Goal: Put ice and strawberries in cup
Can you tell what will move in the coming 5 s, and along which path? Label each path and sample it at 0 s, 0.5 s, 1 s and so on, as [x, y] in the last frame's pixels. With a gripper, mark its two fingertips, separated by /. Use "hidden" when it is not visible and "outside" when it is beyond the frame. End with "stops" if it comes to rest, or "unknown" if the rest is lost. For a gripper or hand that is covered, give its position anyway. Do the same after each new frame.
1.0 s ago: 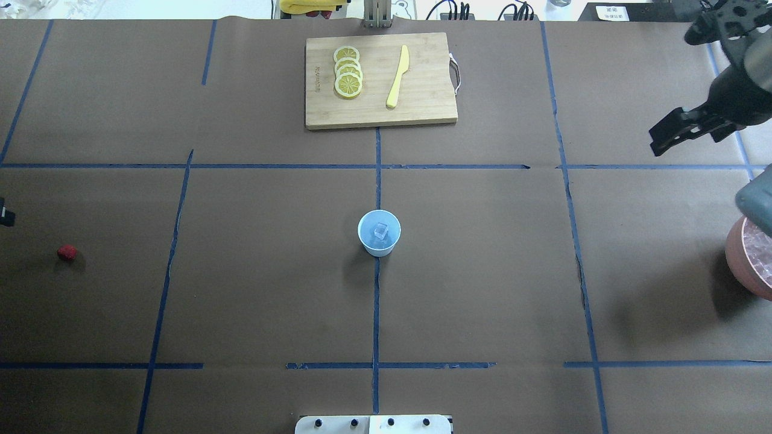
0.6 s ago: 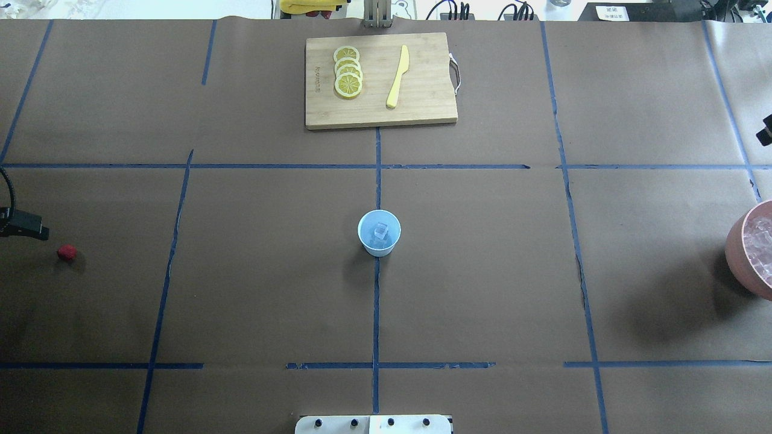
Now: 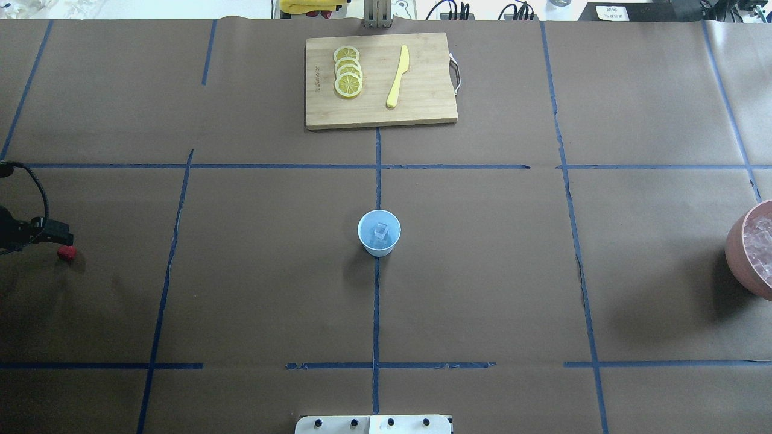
red strawberry: [68, 253] [68, 253] [68, 253] [68, 253] hidden hidden hidden [226, 199] [307, 206] [376, 216] [385, 228]
robot's left gripper: [23, 245]/[70, 241] [36, 245]/[82, 241] [42, 248]/[87, 244] [46, 251]/[87, 248] [50, 254]/[80, 251] [67, 248]/[82, 247] [120, 216]/[135, 215] [225, 202]/[241, 199] [299, 204]/[315, 200] [369, 220]/[384, 216] [378, 234]/[394, 230]

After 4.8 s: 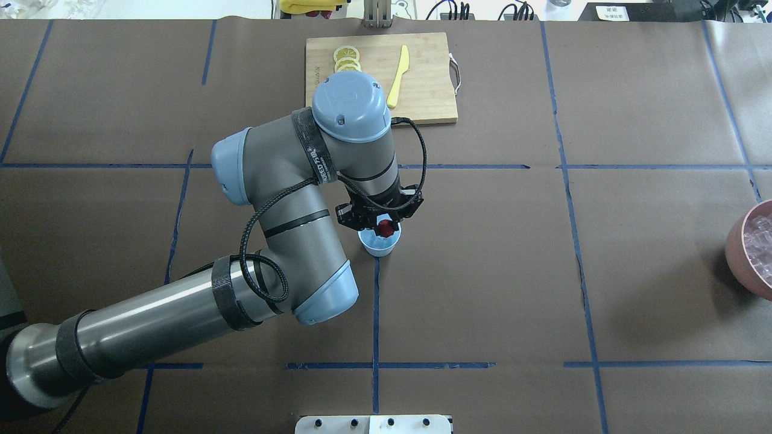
robot's left gripper: [378, 232]/[393, 228] [377, 233]/[393, 230] [373, 229]/[388, 225] [361, 228]/[389, 221] [337, 212]/[384, 201] [243, 168]/[293, 167] [99, 129]/[149, 138] outside outside outside outside

